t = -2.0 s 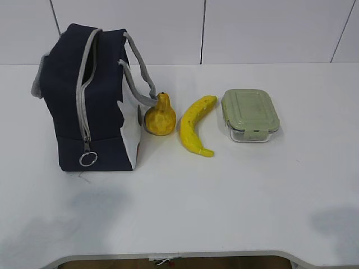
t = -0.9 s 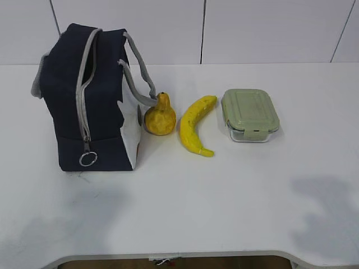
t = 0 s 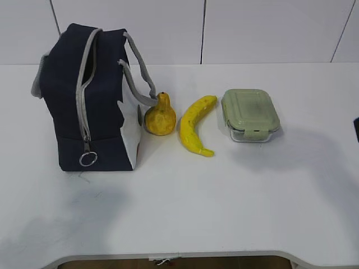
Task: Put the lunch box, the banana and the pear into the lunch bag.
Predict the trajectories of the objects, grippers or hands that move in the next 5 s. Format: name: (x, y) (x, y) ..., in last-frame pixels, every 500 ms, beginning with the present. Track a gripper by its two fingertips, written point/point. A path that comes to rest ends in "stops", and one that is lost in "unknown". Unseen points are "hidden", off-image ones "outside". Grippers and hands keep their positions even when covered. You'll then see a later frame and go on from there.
robot's right gripper: (354, 134)/outside (296, 87)/(313, 93) (303, 64)/(316, 76) (296, 80)/(307, 92) (294, 75)/(309, 89) (283, 85)/(297, 99) (274, 102)/(287, 116) (263, 104)/(274, 117) (258, 104)/(268, 118) (255, 106)/(265, 118) (255, 106)/(263, 116)

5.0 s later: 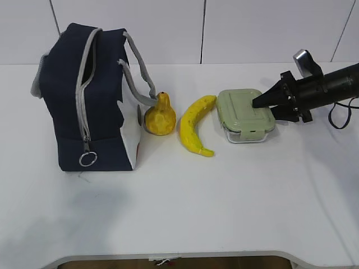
navy lunch bag: (93, 99) (93, 99) (93, 99) (93, 99) (93, 99) (93, 99) (93, 99) (95, 99) (98, 101) (102, 102) (104, 99)
green-lidded lunch box: (246, 115) (247, 112) (248, 86) (213, 40) (161, 26) (137, 12) (136, 7) (129, 9) (118, 19) (126, 47) (126, 61)
robot's left gripper: outside outside outside outside outside (27, 49)/(46, 45) (51, 47)/(68, 44) (64, 54)/(65, 54) (74, 51)/(75, 51) (75, 54)/(75, 54) (77, 47)/(78, 47)
robot's right gripper: (255, 106)/(263, 116) (256, 106)/(263, 116) (263, 72)/(272, 84) (224, 23)/(232, 38) outside/(175, 14) outside/(165, 3) outside/(165, 2) outside/(163, 1) (135, 1)/(148, 17) (144, 41)/(158, 51) (134, 54)/(149, 62)

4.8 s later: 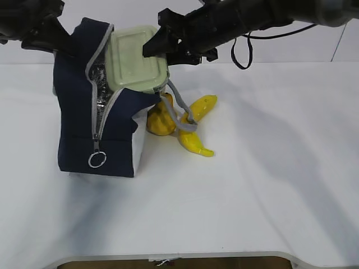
navy lunch bag: (104, 100) (103, 98) (97, 100) (90, 103) (91, 103) (91, 103) (91, 104) (90, 105) (89, 106) (87, 107) (84, 108)
green-lidded lunch box: (136, 60) (115, 63) (109, 75) (106, 87) (99, 99) (92, 109) (91, 110) (90, 111) (88, 112) (87, 114) (83, 115)
yellow banana: (195, 126) (195, 126) (195, 126) (196, 126) (202, 126) (210, 125) stops
robot's left gripper: (76, 51)/(76, 50) (80, 44)/(80, 44) (82, 38)/(82, 38) (92, 69)/(92, 69) (96, 66)/(97, 65) (96, 66)/(96, 66) (92, 69)/(92, 69) (91, 70)/(91, 70) (88, 71)/(88, 70) (85, 74)/(86, 74) (69, 81)/(70, 81)
robot's right gripper: (148, 51)/(162, 59) (121, 53)/(136, 62) (109, 63)/(123, 75) (115, 74)/(129, 84) (113, 86)/(127, 95) (116, 100)/(130, 109) (116, 103)/(130, 111) (112, 108)/(133, 119) (116, 98)/(140, 103) (135, 74)/(161, 74) (175, 78)/(198, 72)

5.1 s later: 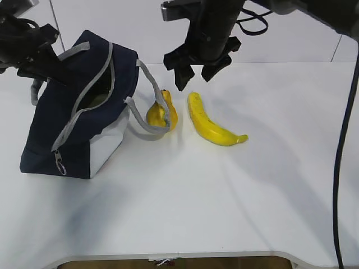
navy lunch bag: (84, 108) (84, 108) (83, 108) (83, 108) (85, 107) (88, 105) (91, 103) (94, 102) (93, 102) (90, 102) (82, 103)
green-lidded lunch box: (82, 115) (82, 115) (82, 115) (82, 115) (84, 115) (88, 115) (94, 114) (97, 115) (97, 115) (97, 115) hidden
yellow banana: (212, 123) (212, 123) (212, 123) (214, 120) (189, 83) (164, 73) (146, 87) (127, 102) (102, 112) (99, 109) (88, 105)
robot's left gripper: (69, 81)/(70, 81) (69, 82)/(70, 81) (69, 83)/(69, 82) (68, 83)/(69, 83) (72, 82)/(72, 82) (85, 69)/(85, 69) (94, 56)/(94, 55) (95, 54)/(95, 54) (95, 54)/(95, 53) (75, 53)/(75, 53) (54, 62)/(54, 61)
robot's right gripper: (180, 85)/(203, 78) (189, 106)/(211, 98) (194, 128)/(215, 120) (201, 125)/(211, 121) (189, 72)/(202, 71) (127, 55)/(141, 60) (125, 83)/(138, 86) (114, 78)/(130, 84) (105, 74)/(132, 86) (151, 57)/(178, 59) (180, 63)/(206, 58)

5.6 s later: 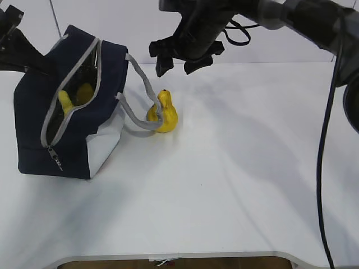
navy lunch bag: (72, 105) (72, 105) (72, 105) (72, 105) (75, 103) (79, 101) (80, 101) (81, 100) (81, 100) (81, 100) (85, 101)
yellow banana: (75, 101) (75, 101) (75, 101) (75, 101) (78, 103) (82, 106) stops
yellow pear: (162, 113) (162, 113) (162, 113) (167, 111) (148, 79) (111, 36) (105, 60) (102, 77) (100, 86) (100, 86) (105, 88)
robot's left gripper: (48, 71)/(49, 70) (48, 71)/(48, 71) (48, 71)/(48, 71) (48, 71)/(48, 71) (48, 71)/(48, 71) (56, 57)/(56, 57) (57, 54)/(58, 54) stops
robot's right gripper: (161, 72)/(186, 71) (156, 92)/(178, 92) (157, 99)/(176, 99) (161, 101)/(171, 101) (162, 33)/(174, 33) (117, 10)/(129, 16) (101, 45)/(115, 52) (111, 49)/(138, 58) (131, 56)/(156, 61) (128, 86)/(150, 91) (136, 88)/(136, 88)

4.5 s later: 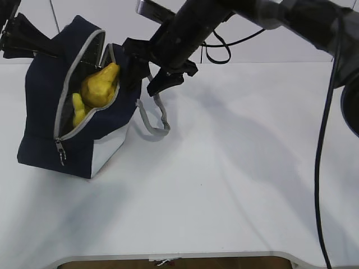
navy lunch bag: (81, 100) (83, 101) (116, 100) (149, 99) (174, 99) (175, 102) stops
yellow pear: (100, 86) (104, 88) (129, 87) (155, 85) (174, 87) (173, 98) (173, 99) hidden hidden hidden hidden
robot's left gripper: (57, 54)/(58, 53) (57, 56)/(58, 55) (105, 45)/(105, 44) (145, 51)/(145, 50) (152, 62)/(152, 61) (147, 78)/(158, 64) (133, 66)/(143, 49) (138, 37)/(145, 18) (142, 12)/outside (67, 42)/(82, 33) outside
robot's right gripper: (128, 85)/(150, 91) (136, 89)/(136, 89) (191, 28)/(191, 28) (208, 42)/(208, 42) (208, 57)/(212, 57) (192, 52)/(216, 51) (191, 18)/(218, 22) (225, 58)/(254, 59) (235, 67)/(264, 66) (240, 95)/(267, 91) (282, 107)/(306, 97)

